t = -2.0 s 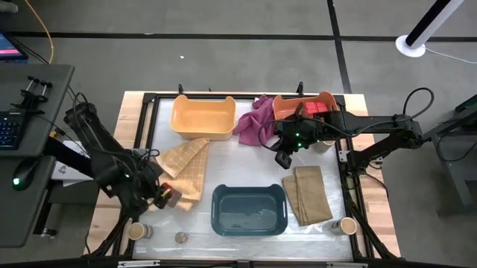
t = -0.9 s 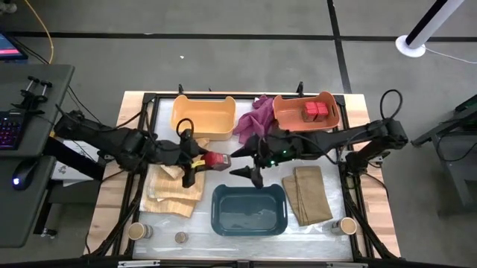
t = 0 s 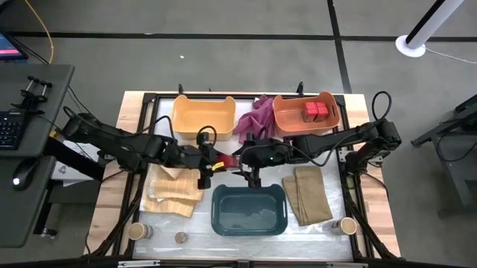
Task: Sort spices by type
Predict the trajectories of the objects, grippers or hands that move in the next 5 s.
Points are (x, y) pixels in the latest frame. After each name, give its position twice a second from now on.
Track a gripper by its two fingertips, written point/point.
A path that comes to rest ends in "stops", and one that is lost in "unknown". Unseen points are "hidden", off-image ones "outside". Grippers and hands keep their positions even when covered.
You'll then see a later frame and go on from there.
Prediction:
square spice jar with red lid: (227, 162) (229, 162) (229, 162) (233, 160) (259, 141) (288, 121) (295, 104) (286, 107) (265, 118) (251, 145) (242, 152)
robot's left gripper: (225, 156)/(226, 167) (228, 155)/(228, 166) (228, 156)/(229, 167) (222, 151)/(223, 165) (191, 134)/(196, 146) (196, 154)/(200, 163) (200, 154)/(204, 162) (200, 155)/(203, 162) (211, 138)/(216, 150) (232, 139)/(235, 154) (220, 144)/(224, 159)
robot's right gripper: (233, 173)/(232, 156) (232, 170)/(232, 153) (232, 169)/(232, 158) (235, 167)/(235, 157) (262, 149)/(264, 139) (288, 125)/(295, 120) (289, 105)/(297, 104) (285, 106)/(293, 105) (264, 126)/(268, 119) (250, 157)/(252, 148) (247, 157)/(249, 146)

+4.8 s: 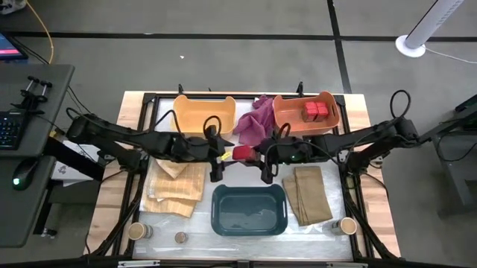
square spice jar with red lid: (244, 155) (241, 147) (239, 146) (236, 151) (232, 153) (228, 155) (226, 158) (225, 161) (224, 163) stops
robot's left gripper: (234, 145)/(237, 160) (222, 140)/(225, 155) (229, 145)/(231, 160) (234, 145)/(235, 161) (234, 149)/(235, 157) (223, 145)/(224, 153) (223, 156)/(224, 164) (220, 159)/(221, 167) (220, 159)/(220, 167) stops
robot's right gripper: (246, 161)/(248, 151) (242, 154)/(243, 143) (240, 152)/(241, 142) (237, 161)/(237, 150) (237, 162)/(237, 151) (247, 155)/(247, 142) (238, 168)/(240, 154) (230, 168)/(232, 154) (231, 174)/(232, 152) (230, 177)/(232, 155) (226, 177)/(228, 156)

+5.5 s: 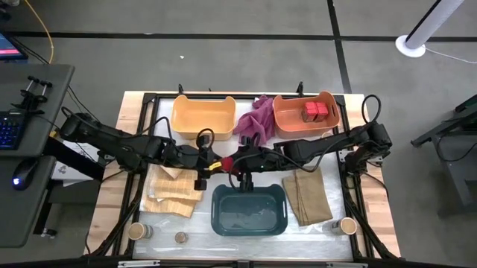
square spice jar with red lid: (226, 165) (254, 151) (287, 121) (298, 107) (300, 112) stops
robot's left gripper: (224, 160)/(224, 170) (203, 146)/(205, 160) (199, 165)/(201, 177) (198, 149)/(204, 158) (199, 146)/(205, 154) stops
robot's right gripper: (227, 171)/(228, 159) (252, 158)/(254, 147) (285, 114)/(295, 109) (293, 107)/(303, 104) (294, 107)/(304, 105) (294, 107)/(304, 107) (294, 109)/(304, 109) (295, 110)/(305, 109) (295, 110)/(305, 109) (294, 111)/(307, 110) (291, 105)/(305, 104)

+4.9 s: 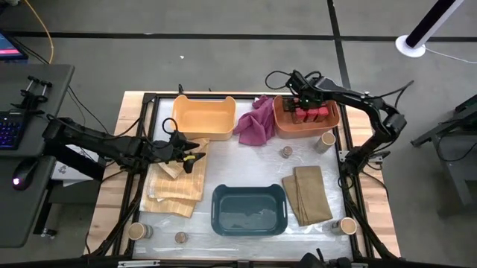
robot's left gripper: (200, 145)/(205, 153) (200, 144)/(205, 152) (201, 143)/(206, 151) (205, 142)/(208, 152) (208, 136)/(211, 147) (209, 141)/(212, 148) (214, 149)/(217, 155) stops
robot's right gripper: (293, 108)/(306, 107) (288, 95)/(301, 94) (271, 105)/(283, 101) (255, 119)/(263, 113) (286, 151)/(298, 143) (316, 136)/(331, 131) (324, 139)/(338, 133) (318, 140)/(332, 134) (321, 136)/(335, 132) (322, 134)/(336, 129) (320, 135)/(337, 128)

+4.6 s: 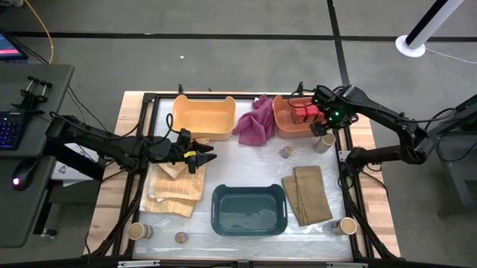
round spice jar with tan lid: (325, 142) (325, 142) (325, 142) (325, 142) (324, 143) (326, 144) (295, 136) (256, 127) (218, 118) (225, 121) (233, 124)
yellow plastic bin: (203, 118) (203, 118) (203, 118) (203, 118) (203, 118) (203, 118) (203, 118) (203, 118) (203, 118) (209, 117) (216, 116)
robot's left gripper: (214, 149)/(217, 156) (214, 149)/(217, 156) (214, 149)/(217, 156) (214, 149)/(217, 155) (214, 149)/(217, 155) (215, 142)/(217, 150) (207, 114)/(208, 126) (181, 110)/(184, 122) (175, 119)/(176, 129) (174, 117)/(176, 126) (176, 115)/(180, 123)
robot's right gripper: (322, 134)/(336, 129) (321, 135)/(338, 129) (317, 145)/(332, 140) (313, 139)/(330, 136) (318, 141)/(334, 137) (319, 141)/(334, 138) (320, 148)/(332, 144) (278, 127)/(286, 125) (220, 119)/(230, 113) (222, 119)/(232, 113) (234, 123)/(242, 114)

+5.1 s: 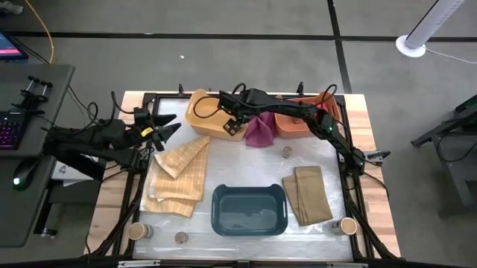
robot's left gripper: (177, 116)/(181, 124) (179, 117)/(183, 124) (179, 117)/(183, 125) (184, 128)/(185, 137) (187, 133)/(187, 143) stops
robot's right gripper: (236, 125)/(244, 116) (233, 128)/(244, 118) (229, 125)/(240, 114) (227, 118)/(237, 107) (253, 173)/(262, 157) (309, 203)/(326, 195) (334, 221)/(353, 216) (345, 235)/(361, 223) (346, 235)/(358, 221) (343, 238)/(353, 222) (343, 238)/(354, 223)

